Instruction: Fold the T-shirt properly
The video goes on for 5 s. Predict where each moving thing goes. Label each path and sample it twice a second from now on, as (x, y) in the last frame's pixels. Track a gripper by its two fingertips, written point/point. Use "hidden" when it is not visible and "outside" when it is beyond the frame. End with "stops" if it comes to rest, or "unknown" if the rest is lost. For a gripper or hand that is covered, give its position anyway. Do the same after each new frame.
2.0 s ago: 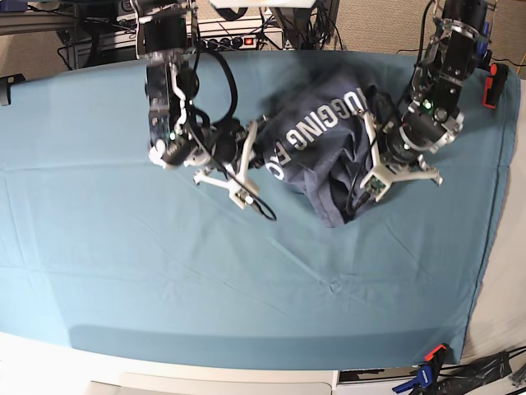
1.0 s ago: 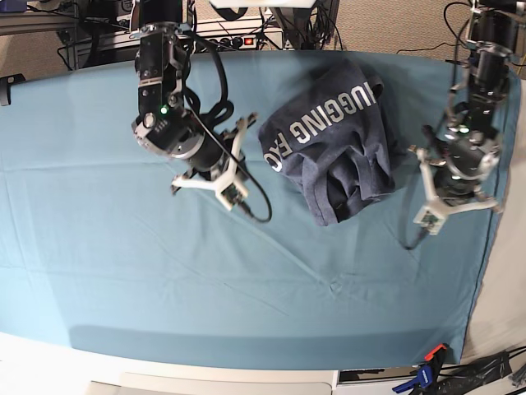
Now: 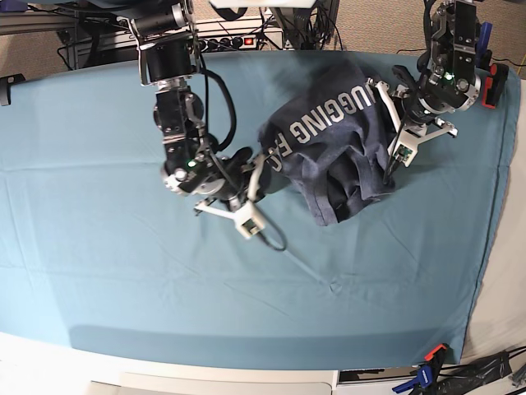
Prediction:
dark blue lettered T-shirt: (329, 141) (332, 144) (337, 144) (347, 139) (356, 134) (355, 140) (355, 140) (355, 140) (355, 142) stops
robot's left gripper: (390, 128)/(389, 128) (390, 135)/(390, 134) (389, 149)/(389, 149) (391, 172)/(390, 172) (390, 176)/(390, 175) (400, 209)/(393, 205) (371, 210)/(364, 204) (380, 189)/(379, 188) (375, 185)/(374, 185) (376, 229)/(375, 228) (348, 220)/(347, 219)
robot's right gripper: (257, 188)/(256, 188) (270, 180)/(269, 181) (277, 162)/(277, 162) (298, 134)/(297, 135) (306, 113)/(306, 113) (253, 179)/(253, 179) (213, 189)/(210, 190) stops

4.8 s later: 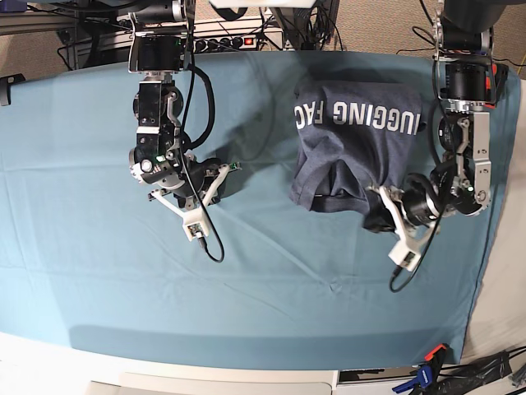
robot's left gripper: (372, 228)/(371, 227) (329, 196)/(328, 195) (327, 187)/(326, 186) (305, 202)/(304, 201) (318, 220)/(317, 219) (336, 229)/(335, 228) (418, 214)/(417, 214) (460, 153)/(459, 152) (474, 52)/(473, 51) outside outside
robot's right gripper: (214, 188)/(212, 189) (214, 188)/(212, 189) (215, 188)/(212, 189) (215, 189)/(212, 190) (215, 189)/(212, 190) (214, 188)/(211, 189) (188, 189)/(185, 190) (179, 148)/(176, 150) (111, 59)/(108, 60) outside outside

